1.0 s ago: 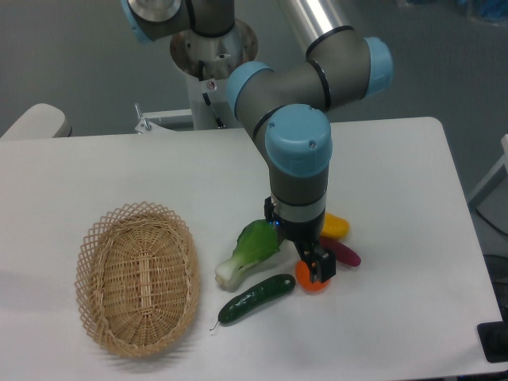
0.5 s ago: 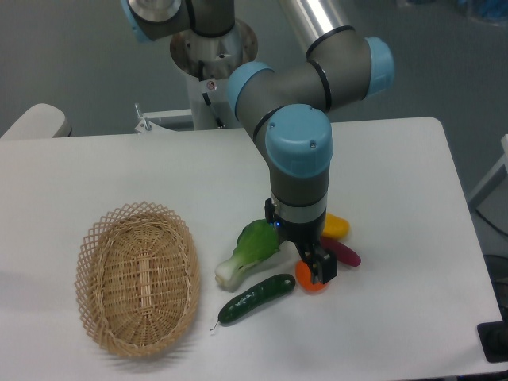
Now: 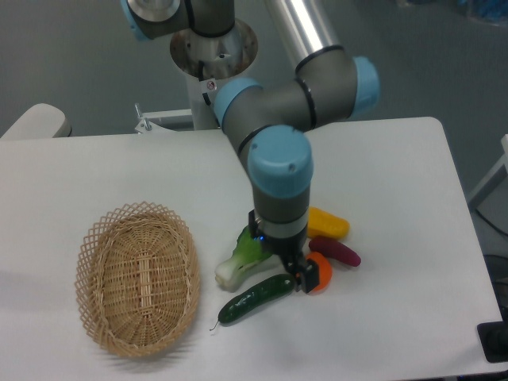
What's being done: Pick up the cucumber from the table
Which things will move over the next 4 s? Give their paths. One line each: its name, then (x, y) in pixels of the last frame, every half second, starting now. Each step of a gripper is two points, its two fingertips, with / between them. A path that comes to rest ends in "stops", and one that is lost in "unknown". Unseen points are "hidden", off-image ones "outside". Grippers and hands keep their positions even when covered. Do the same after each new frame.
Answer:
dark green cucumber: (256, 298) (256, 298) (256, 298) (256, 298) (256, 298) (257, 299) (258, 303) (254, 306) (223, 282)
gripper: (301, 284)/(270, 247) (283, 303)/(253, 269) (285, 312)/(261, 276) (283, 308)/(261, 272) (281, 308)/(260, 272) (277, 303)/(263, 280) (275, 300)/(266, 287) (276, 306)/(267, 292) (238, 284)/(229, 268)

